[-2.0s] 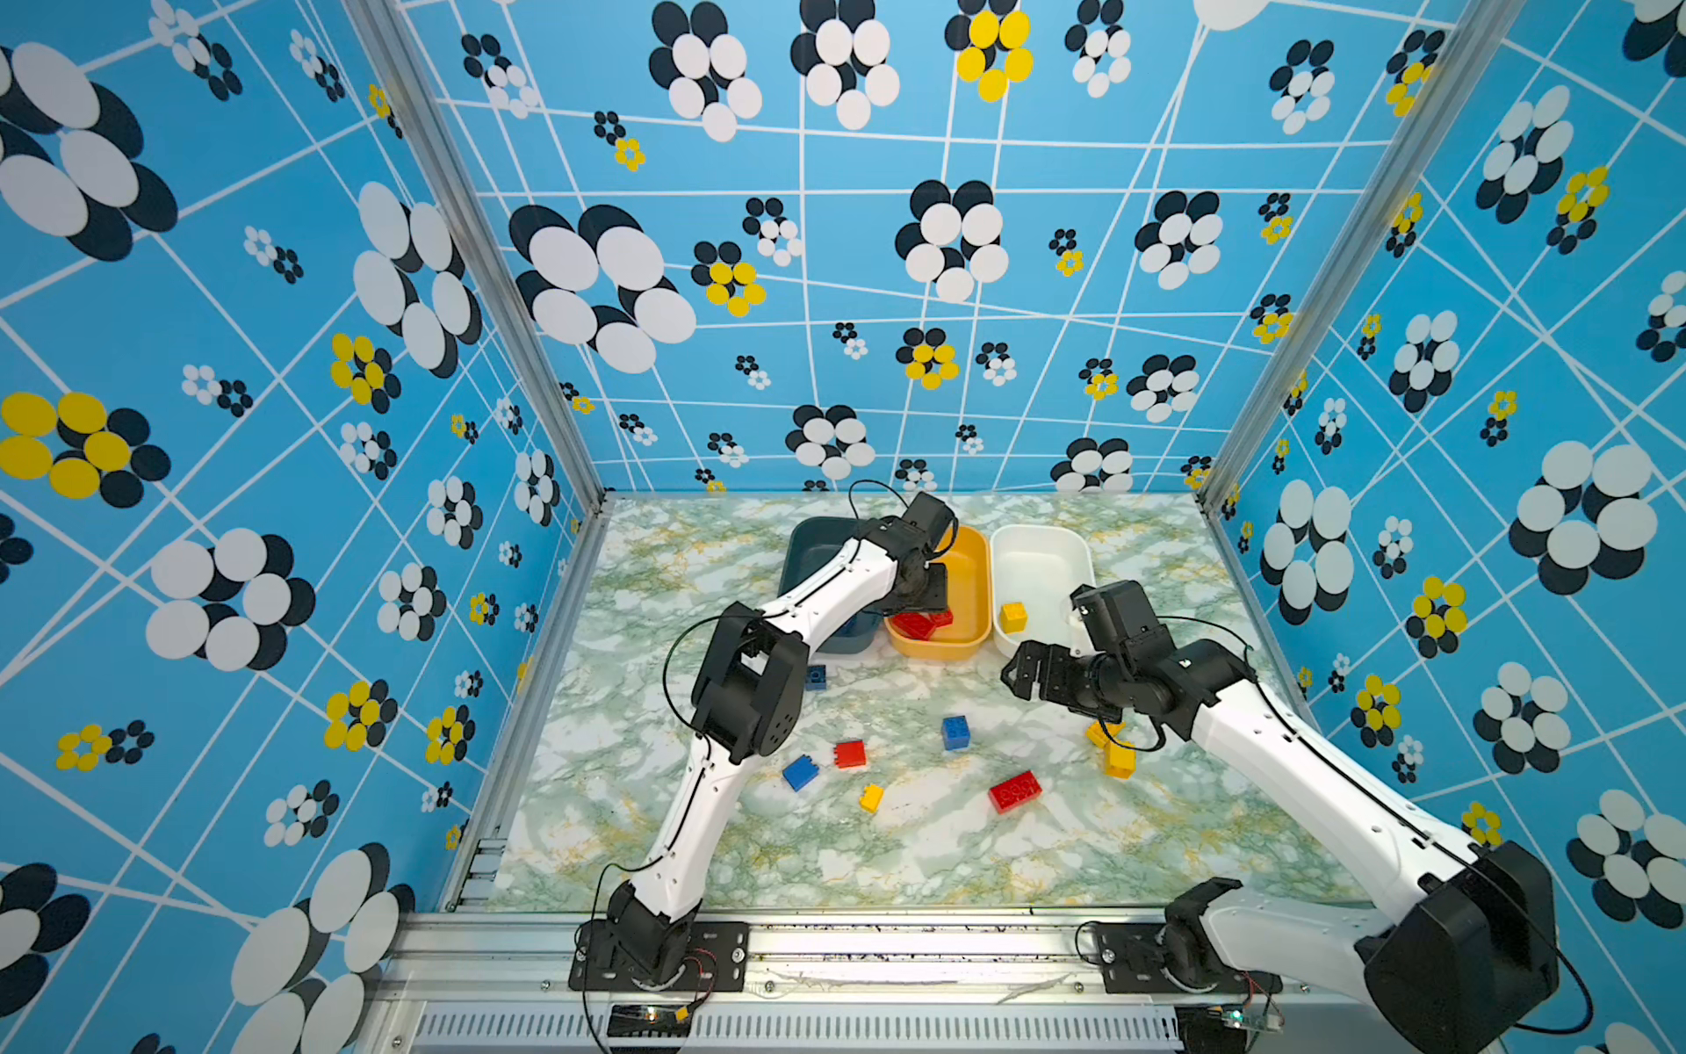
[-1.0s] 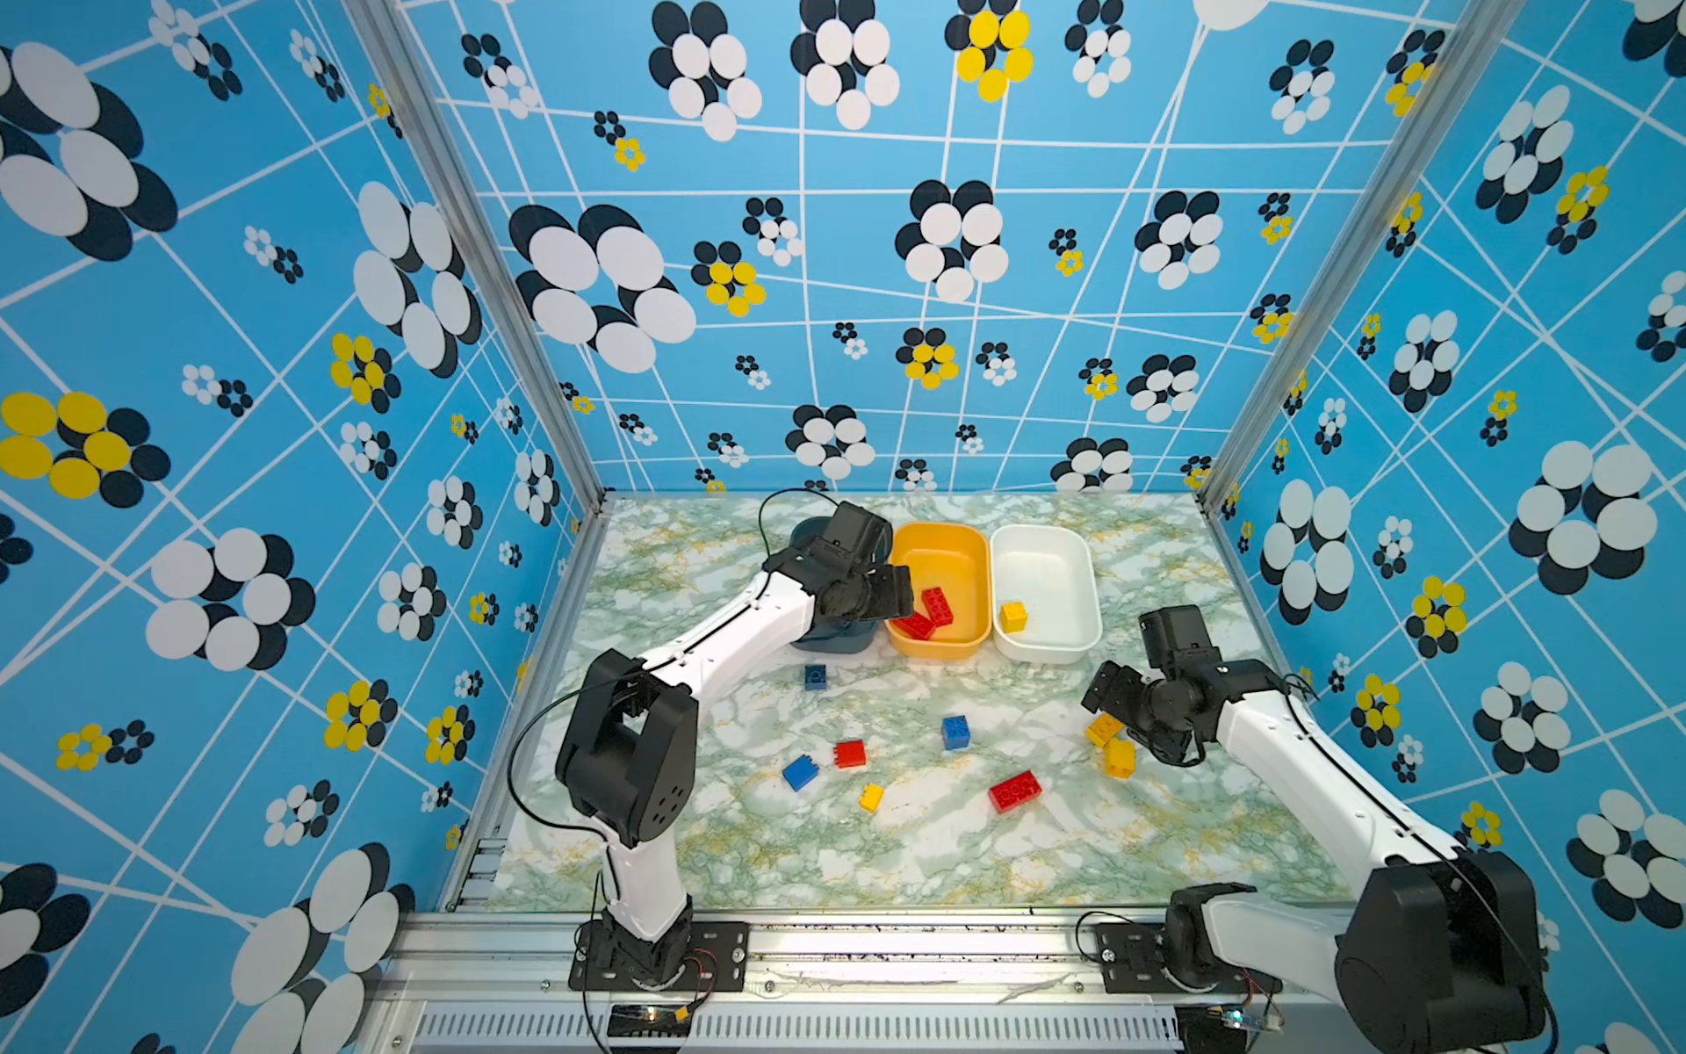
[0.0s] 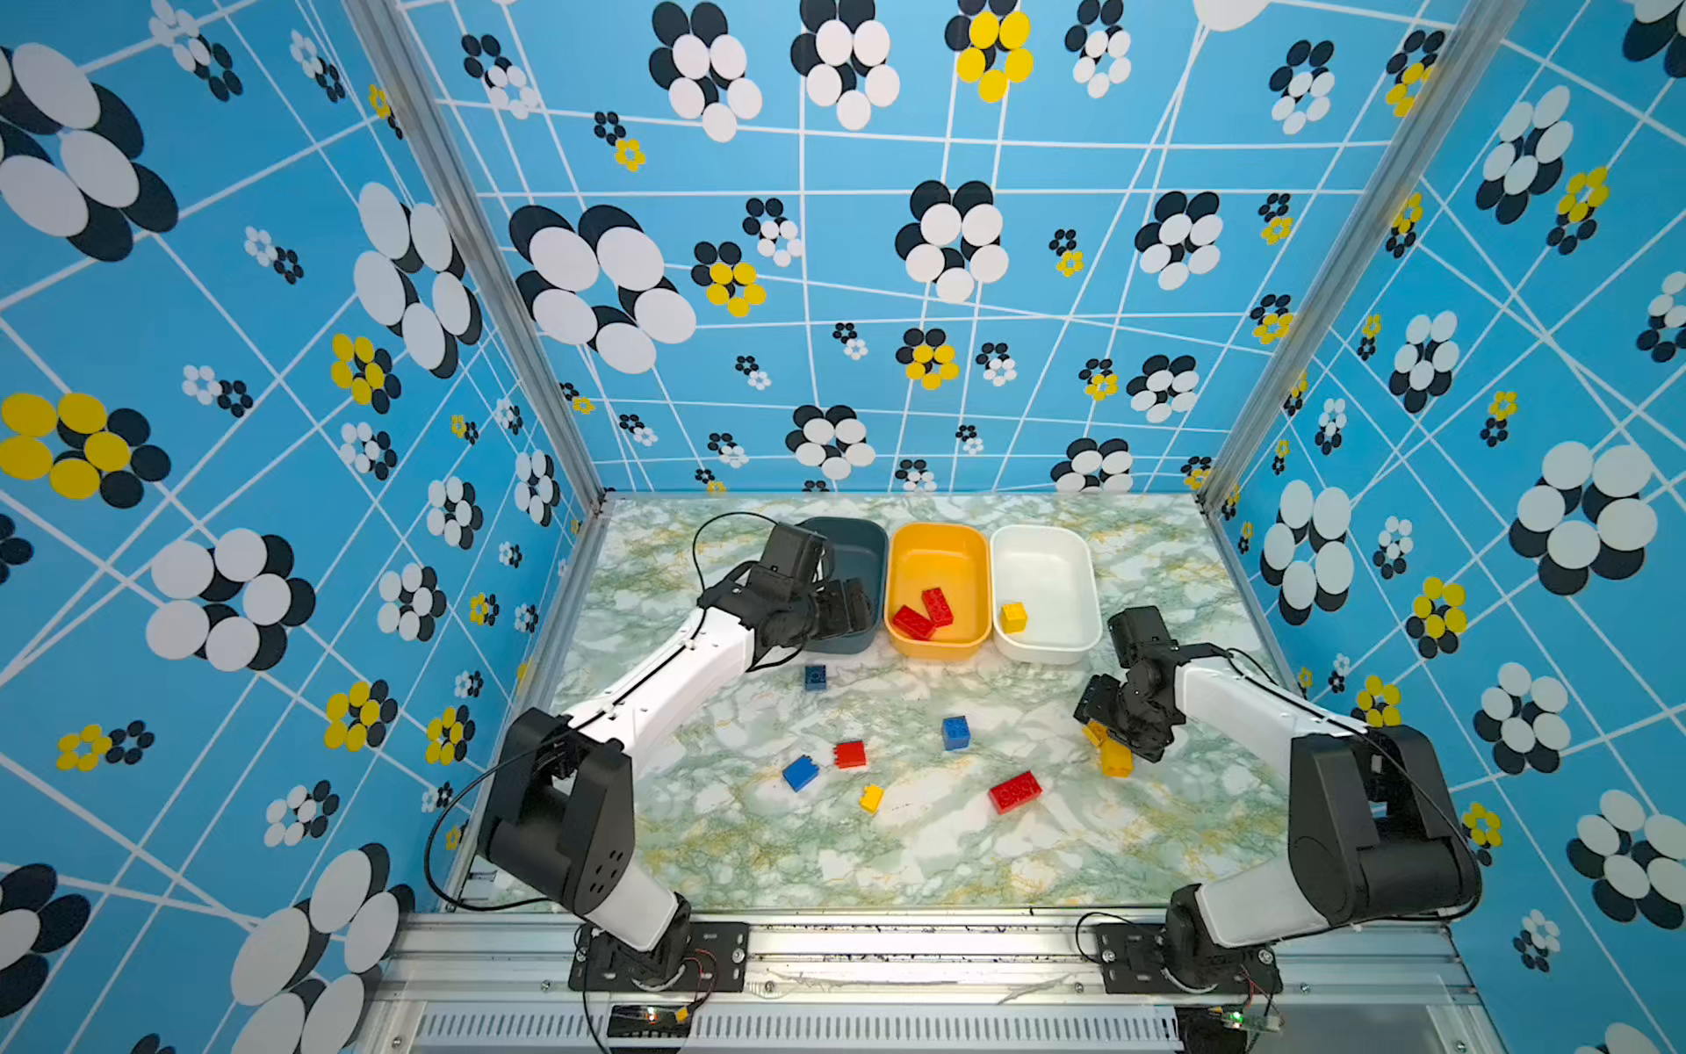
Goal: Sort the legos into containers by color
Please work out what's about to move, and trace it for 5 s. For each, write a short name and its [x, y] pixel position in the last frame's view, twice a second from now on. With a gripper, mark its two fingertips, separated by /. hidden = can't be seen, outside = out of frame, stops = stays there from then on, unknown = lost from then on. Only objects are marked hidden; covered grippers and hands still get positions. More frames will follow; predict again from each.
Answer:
small yellow lego brick: [1099, 733] [1094, 735] [1093, 715] [1093, 689] [1067, 623] [1047, 619] stops
robot's left gripper: [819, 621]/[871, 607] [811, 630]/[863, 616] [804, 626]/[855, 611] [797, 628]/[848, 612] [793, 642]/[844, 625] stops
robot's right gripper: [1083, 719]/[1128, 745] [1088, 714]/[1116, 730] [1092, 707]/[1110, 718] [1089, 669]/[1108, 680] [1060, 592]/[1078, 601] [1039, 599]/[1065, 610] [1036, 599]/[1069, 612] [1039, 597]/[1073, 611] [1052, 622]/[1095, 643] [1075, 706]/[1127, 741] [1089, 741]/[1138, 783]

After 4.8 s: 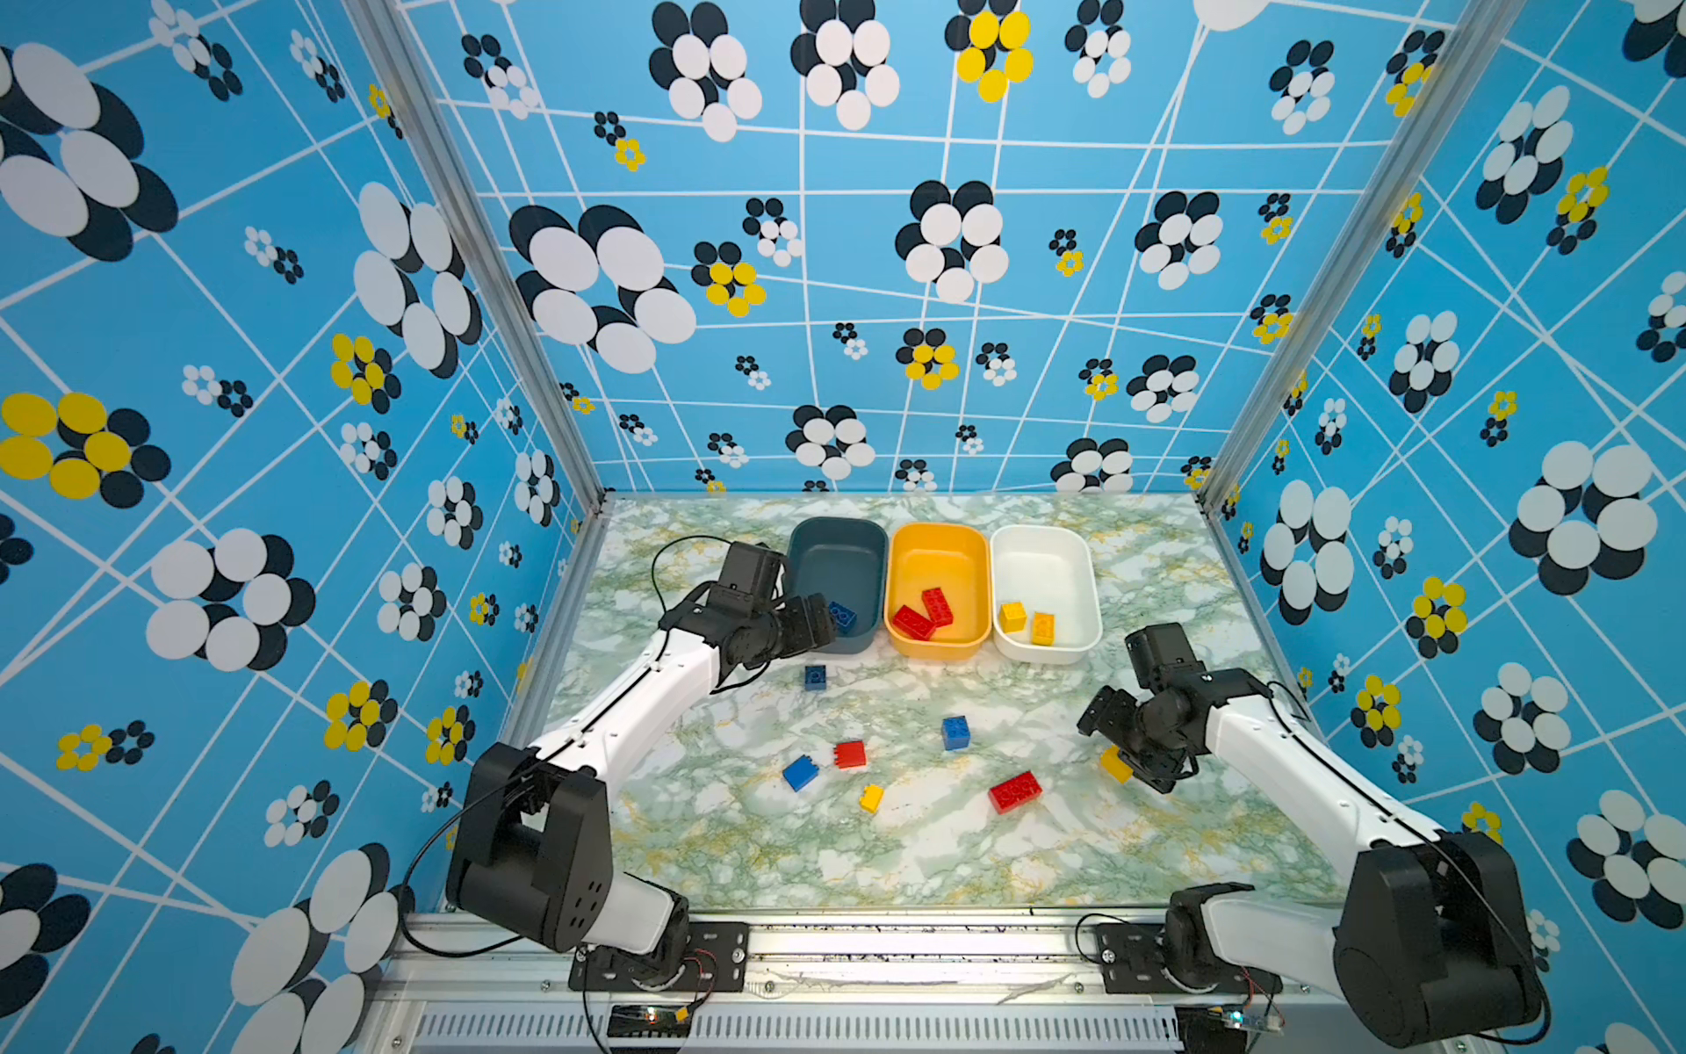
larger yellow lego brick: [1120, 759] [1117, 762] [1117, 762] [1117, 764] [1120, 738] [1101, 619] [1046, 564] [1033, 582] [1012, 582] stops
robot's left gripper: [783, 642]/[835, 623] [784, 642]/[835, 623] [784, 642]/[835, 623] [782, 642]/[834, 623] [780, 650]/[832, 631] [776, 652]/[828, 634] [768, 672]/[820, 652] [762, 680]/[816, 659] [760, 684]/[813, 663] [756, 710]/[810, 691] [767, 715]/[819, 704]
robot's right gripper: [1084, 731]/[1134, 771] [1097, 743]/[1143, 785] [1101, 747]/[1138, 781] [1107, 751]/[1130, 772] [1109, 724]/[1132, 744] [1088, 608]/[1111, 625] [1035, 555]/[1056, 568] [1026, 565]/[1054, 579] [1026, 571]/[1058, 587] [1019, 573]/[1056, 590] [1020, 614]/[1059, 634]

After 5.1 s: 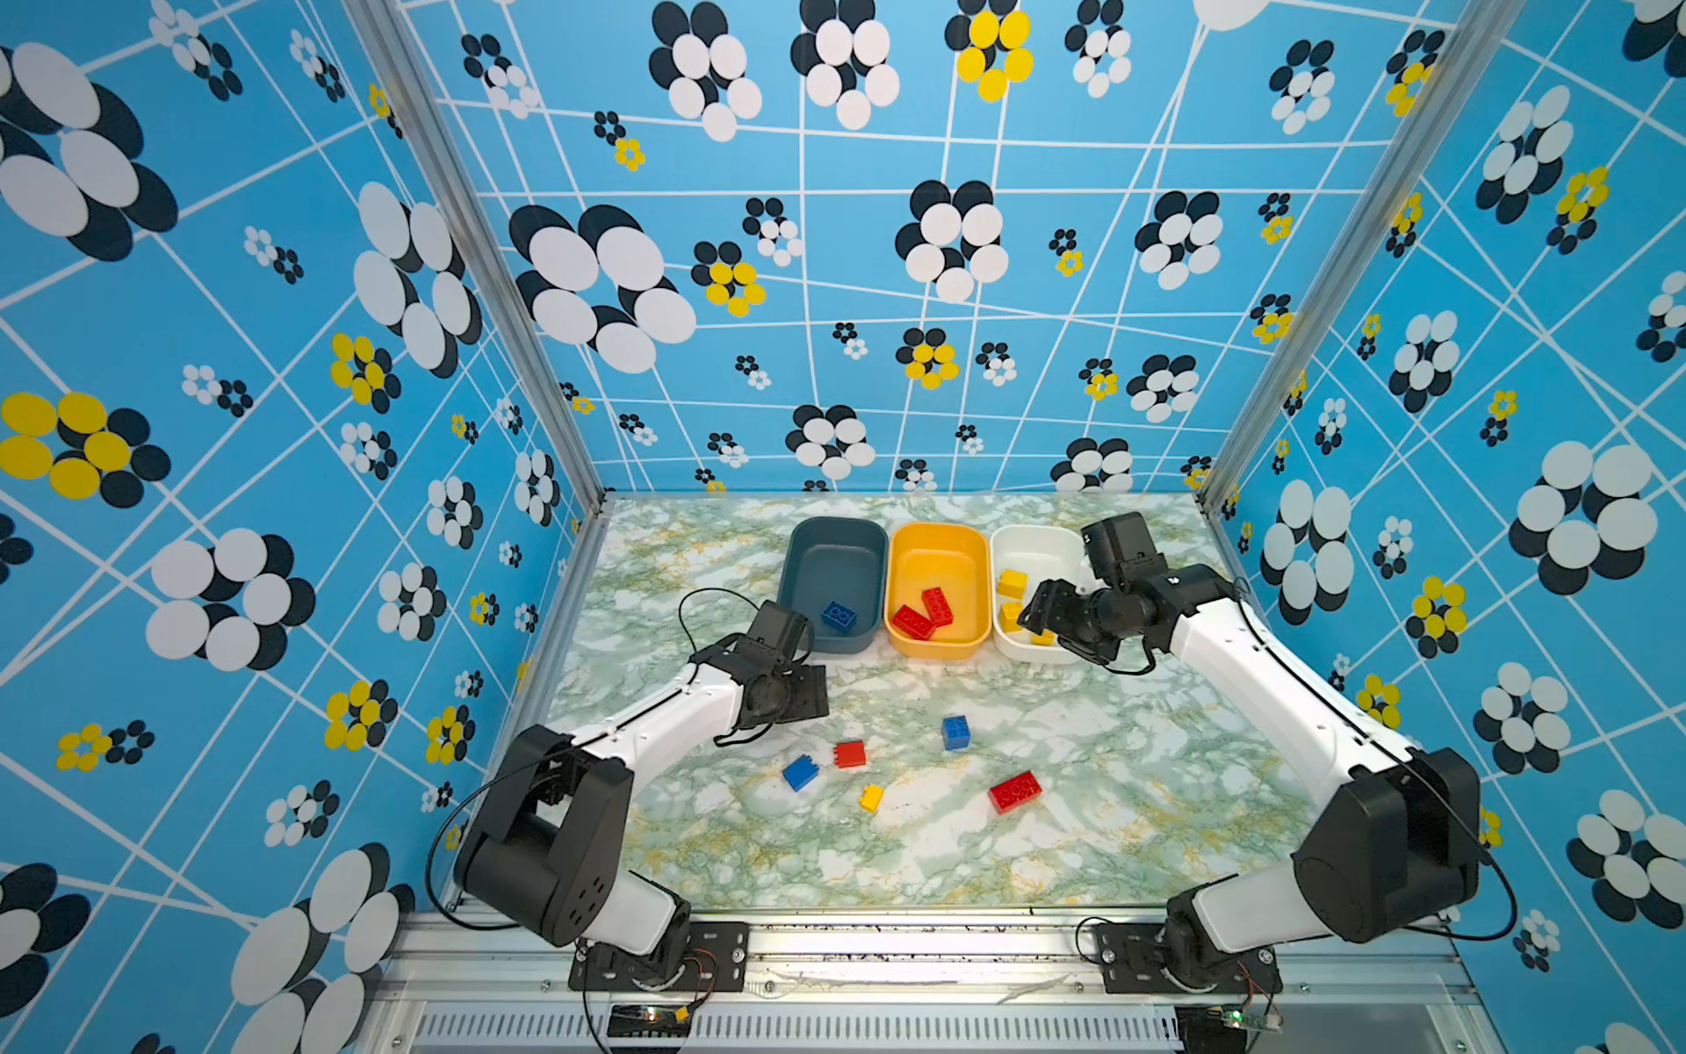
robot's left gripper: [772, 709]/[823, 699] [789, 694]/[837, 687] [800, 683]/[836, 680] [805, 682]/[826, 680] [811, 674]/[833, 672] [819, 617]/[841, 615] [836, 601]/[856, 601] [823, 585]/[863, 585] [824, 591]/[867, 587] [825, 634]/[871, 625] [802, 670]/[850, 659]
robot's right gripper: [1020, 620]/[1060, 641] [1024, 634]/[1063, 658] [1023, 637]/[1061, 661] [1022, 641]/[1060, 665] [1022, 637]/[1060, 662] [1017, 646]/[1052, 672] [1014, 657]/[1048, 683] [1012, 660]/[1048, 687] [1005, 661]/[1042, 687] [963, 700]/[1008, 711] [934, 729]/[981, 723]

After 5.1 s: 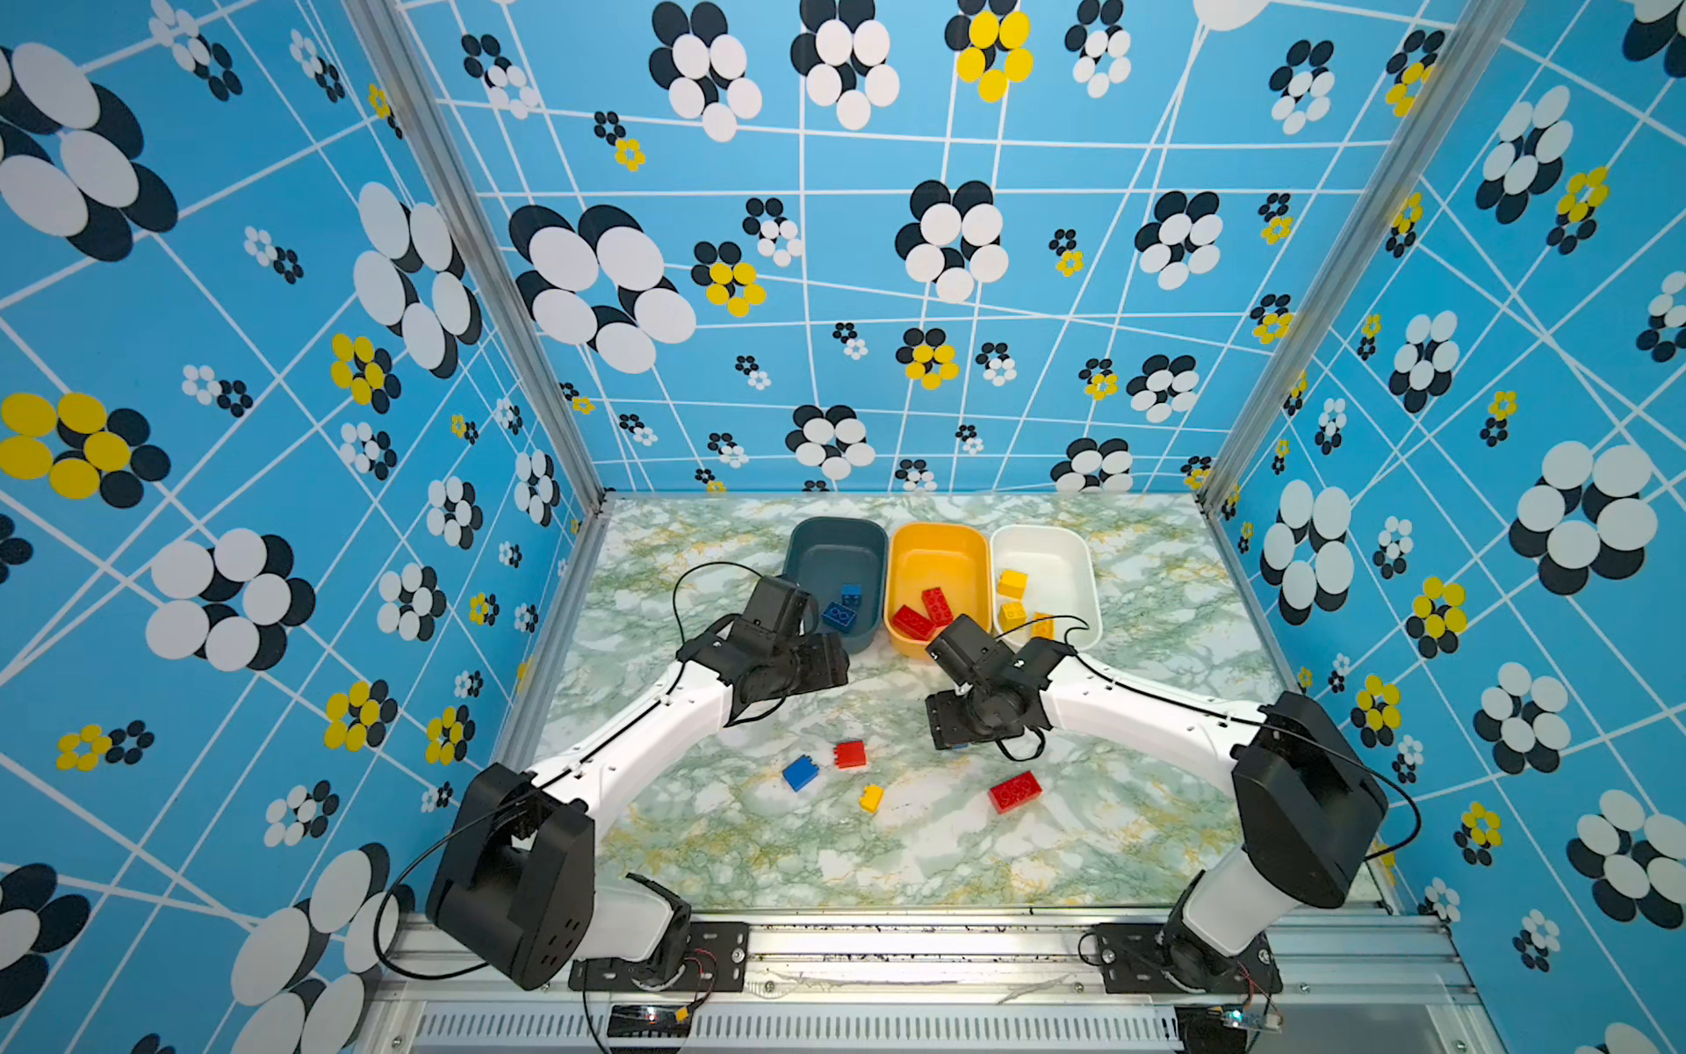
robot's left gripper: [799, 672]/[848, 661] [785, 690]/[834, 678] [785, 694]/[833, 680] [781, 696]/[830, 682] [772, 701]/[821, 686] stops
robot's right gripper: [934, 731]/[980, 724] [934, 733]/[974, 725] [939, 731]/[963, 725] [940, 727]/[961, 723] [886, 644]/[906, 641] [822, 600]/[841, 597] [812, 594]/[844, 590] [812, 595]/[846, 591] [840, 623]/[885, 616] [926, 723]/[976, 710] [972, 775]/[1033, 756]

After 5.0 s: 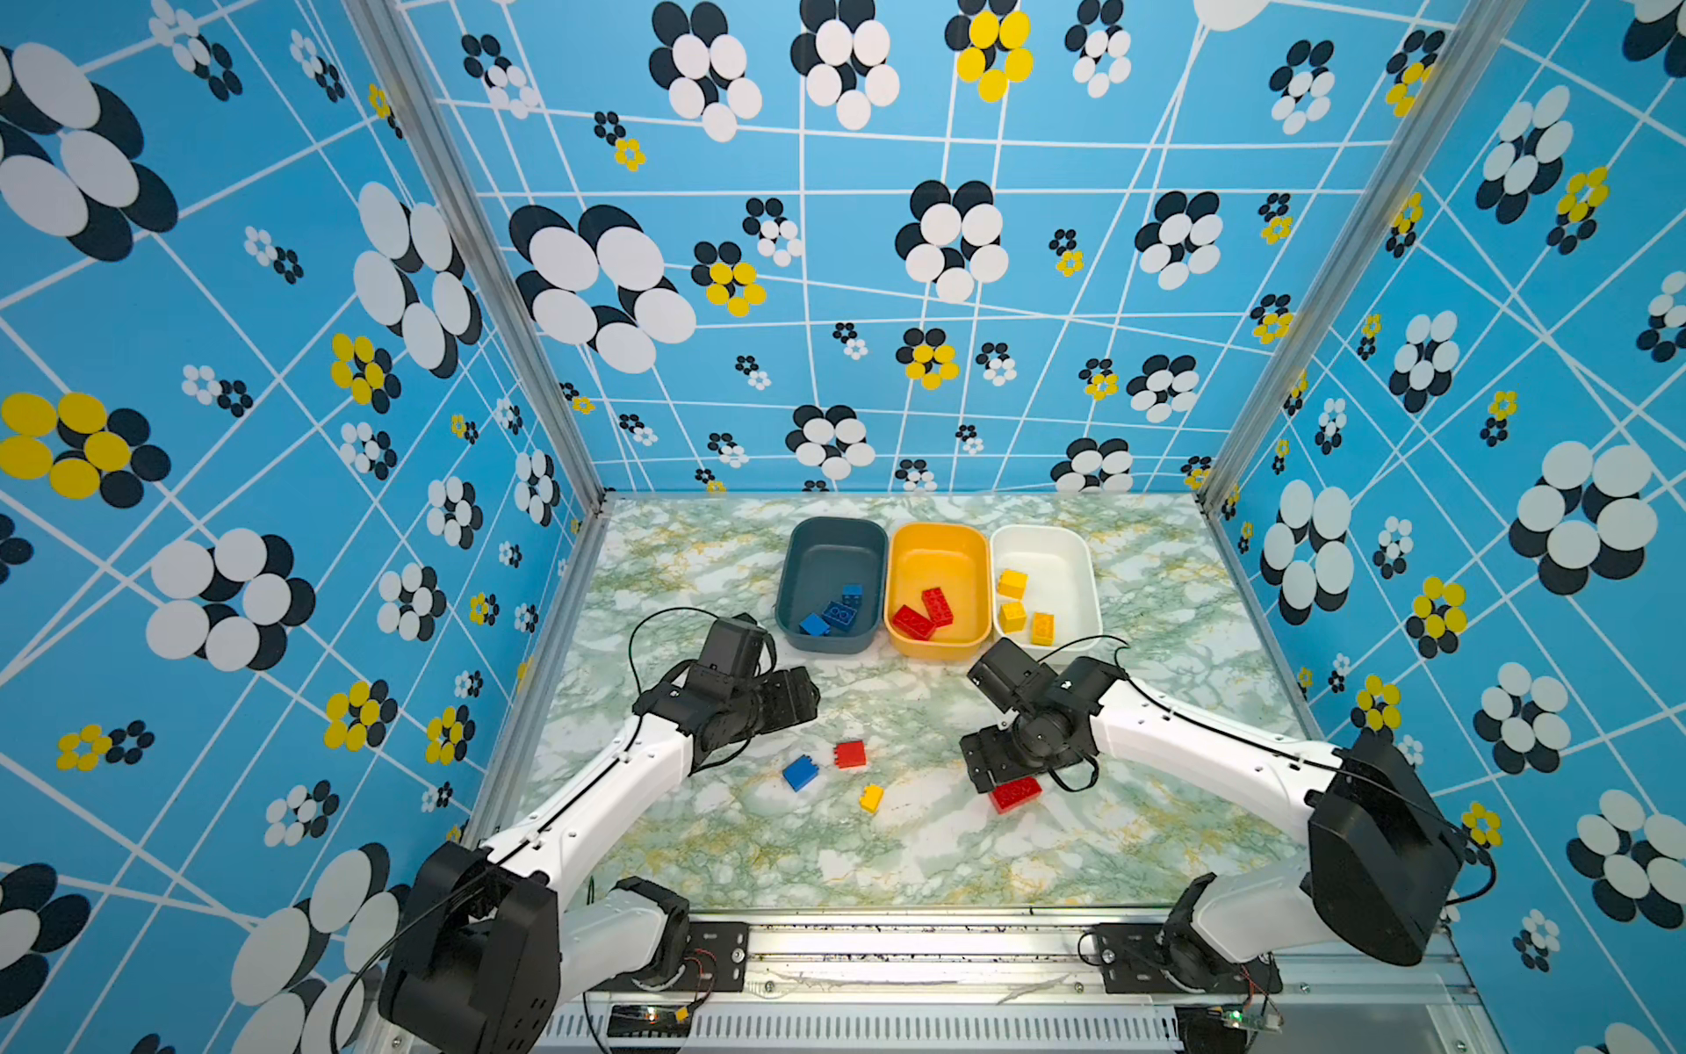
robot's left gripper: [767, 712]/[818, 695] [767, 712]/[819, 695] [767, 712]/[819, 695] [766, 712]/[819, 695] [766, 712]/[819, 695] [766, 712]/[820, 695] [766, 711]/[819, 694] [766, 712]/[819, 695] [765, 712]/[819, 694] [764, 724]/[819, 706] [759, 769]/[815, 743]
robot's right gripper: [973, 776]/[1034, 757] [984, 797]/[1045, 777] [985, 802]/[1042, 782] [992, 799]/[1032, 785] [989, 789]/[1030, 775] [950, 675]/[991, 665] [931, 595]/[970, 589] [924, 578]/[962, 572] [923, 577]/[972, 568] [929, 590]/[979, 583] [934, 617]/[990, 610]

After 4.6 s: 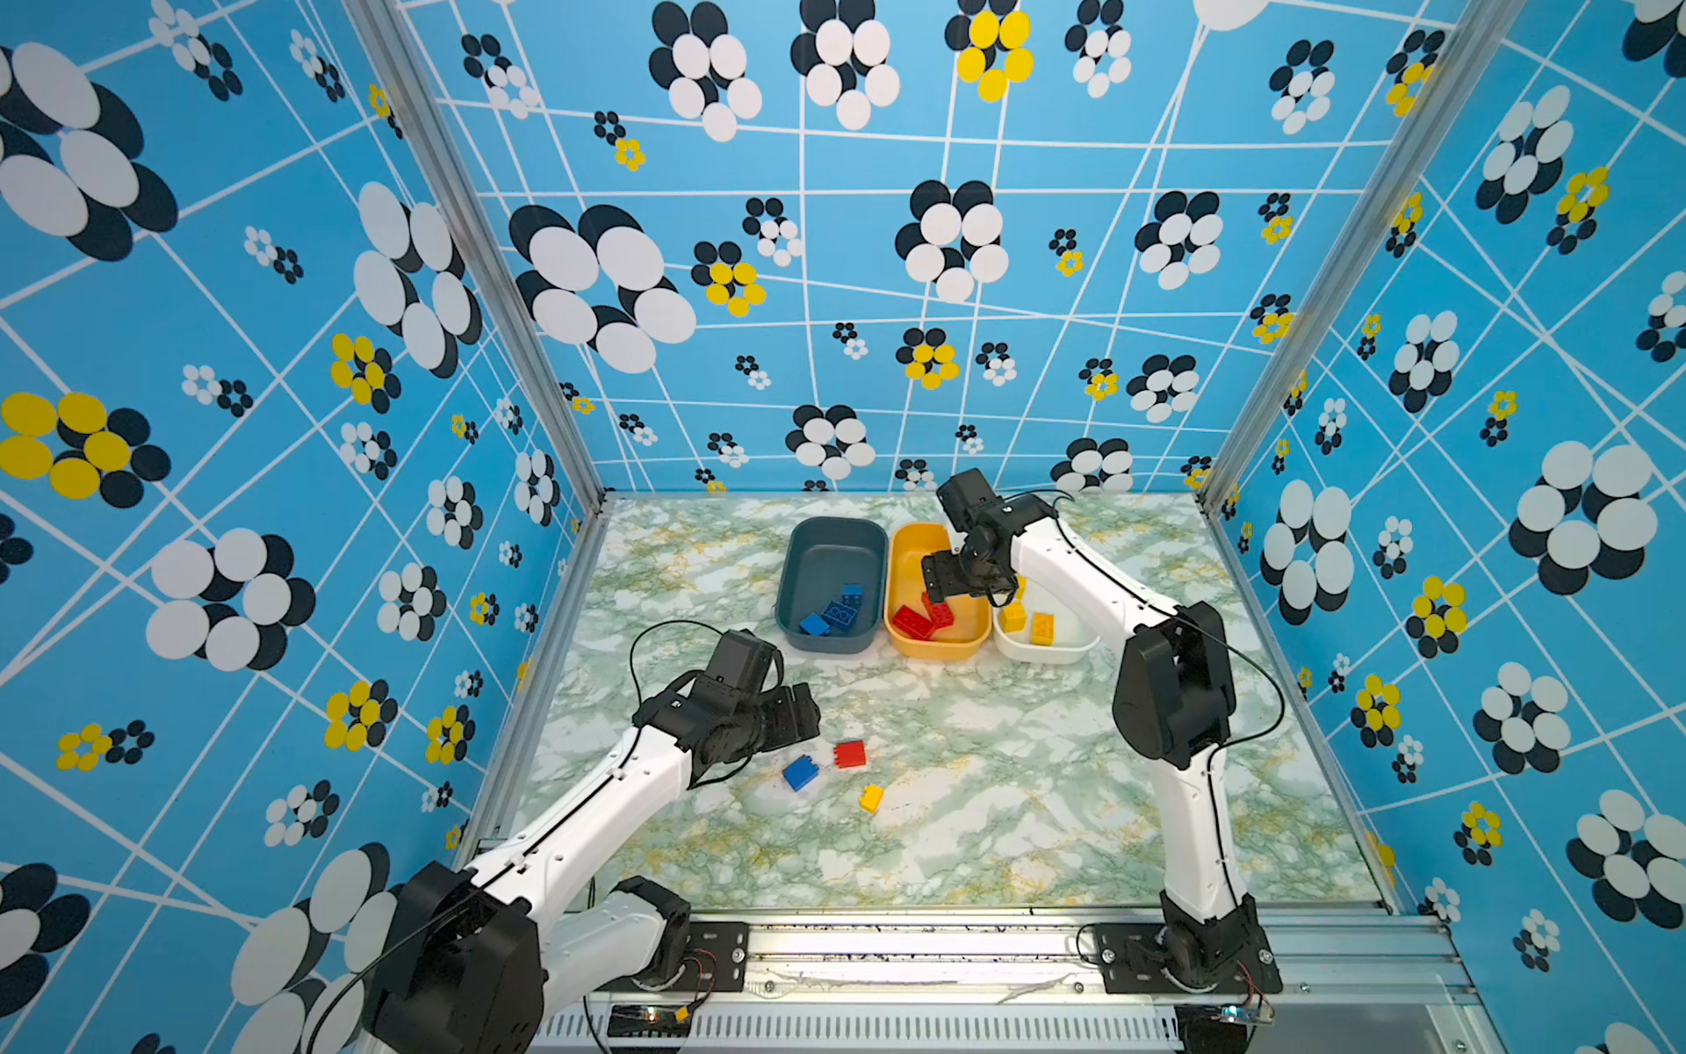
blue lego brick: [801, 772] hidden hidden hidden hidden hidden hidden hidden hidden hidden [822, 611]
robot's left gripper: [763, 733]/[818, 715] [760, 774]/[815, 746] [769, 791]/[819, 762] [777, 793]/[822, 765] [782, 786]/[819, 763] [788, 782]/[815, 766] [789, 778]/[815, 762] [789, 718]/[817, 705] [782, 629]/[810, 618] [800, 615]/[825, 606] [794, 616]/[835, 602]
robot's right gripper: [931, 592]/[982, 585] [934, 636]/[992, 630] [944, 689]/[1007, 686] [955, 701]/[1018, 700] stops

